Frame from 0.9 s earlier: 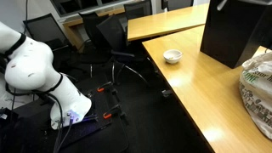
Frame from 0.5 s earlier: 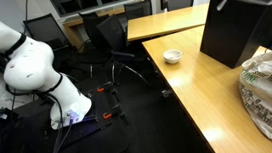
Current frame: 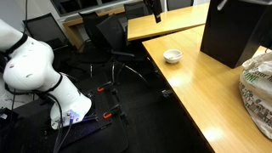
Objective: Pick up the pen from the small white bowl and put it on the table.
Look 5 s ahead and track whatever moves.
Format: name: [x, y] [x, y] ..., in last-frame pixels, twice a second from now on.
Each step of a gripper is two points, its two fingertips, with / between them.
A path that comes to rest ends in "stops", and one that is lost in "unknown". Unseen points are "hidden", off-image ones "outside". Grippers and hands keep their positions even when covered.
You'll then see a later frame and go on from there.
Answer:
white pen with orange cap: [176, 56] [176, 56] [176, 56] [176, 56] [176, 56] [176, 56] [176, 56] [176, 57] [178, 60] [179, 64] [173, 65]
gripper: [159, 21]/[152, 14] [156, 43]/[155, 36] [162, 53]/[162, 45] [170, 56]/[170, 50] [174, 57]/[174, 53] [177, 56]/[176, 55] [176, 60]/[176, 58] [177, 58]/[177, 57] [181, 52]/[181, 51] [179, 65]/[179, 64] [172, 69]/[172, 67]

